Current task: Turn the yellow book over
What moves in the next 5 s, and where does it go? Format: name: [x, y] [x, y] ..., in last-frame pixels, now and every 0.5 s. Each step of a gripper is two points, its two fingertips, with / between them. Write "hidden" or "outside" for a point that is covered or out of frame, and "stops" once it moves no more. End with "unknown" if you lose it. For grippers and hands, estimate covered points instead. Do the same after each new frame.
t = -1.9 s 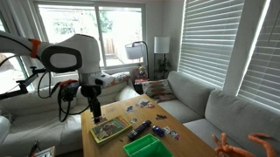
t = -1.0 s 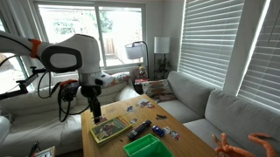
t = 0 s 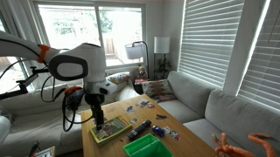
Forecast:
yellow book: [111, 130] [111, 130] [111, 130] [111, 130] [111, 130] [111, 130] [111, 130] [113, 131] [115, 132] stops
gripper: [99, 130]/[95, 118] [105, 136]/[99, 126] [110, 133]/[103, 124] [110, 133]/[103, 124] [109, 130]/[102, 123] [108, 128]/[101, 122] [108, 131]/[101, 125] [108, 132]/[103, 128] [107, 134]/[105, 132] [107, 132]/[106, 132] [108, 123]/[104, 120]

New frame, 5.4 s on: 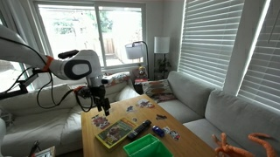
yellow book: [116, 133] [116, 133] [116, 133] [116, 134] [113, 135] [107, 138] [102, 140] [100, 141] stops
gripper: [108, 115]/[101, 111] [112, 119]/[109, 116] [110, 129]/[110, 129] [107, 136]/[107, 136] [103, 138]/[103, 138] [92, 143]/[92, 143] [85, 148]/[85, 147] [83, 145]/[80, 139] [77, 144]/[72, 136] [76, 146]/[69, 138] [77, 150]/[68, 144]

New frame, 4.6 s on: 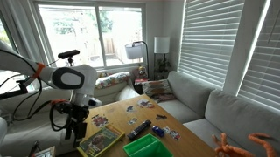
yellow book: [100, 141] [100, 141] [100, 141] [100, 141] [101, 141] [103, 140] [104, 138] [105, 134] [106, 130] [109, 122] [106, 114]
gripper: [75, 147]/[68, 140] [77, 149]/[68, 145] [78, 152]/[67, 149] [83, 154]/[70, 152] [89, 152]/[76, 151] [92, 149]/[81, 150] [87, 152]/[81, 153] [85, 150]/[85, 150] [91, 136]/[91, 136] [95, 122]/[95, 122] [94, 110]/[94, 110]

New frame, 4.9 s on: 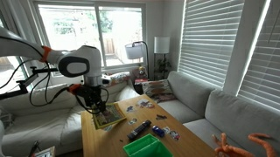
yellow book: [108, 116] [102, 109] [96, 110] [98, 111] [99, 112] [100, 114] [102, 118] [104, 119] [106, 119] [107, 120] [109, 119]
gripper: [96, 114]/[96, 114] [92, 104]/[92, 104] [90, 103]/[90, 103] [93, 106]/[93, 106] [96, 101]/[96, 101] [100, 111]/[100, 111] [102, 118]/[102, 118] [103, 119]/[103, 119] [104, 121]/[104, 121] [106, 121]/[106, 121] [103, 121]/[103, 120]

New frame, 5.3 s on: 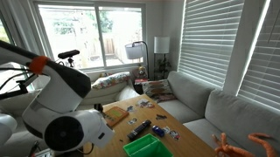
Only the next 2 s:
gripper: [102, 123]/[102, 116] [96, 126]/[97, 110] [93, 124]/[94, 108] [93, 117]/[93, 105] [97, 107]/[95, 97]

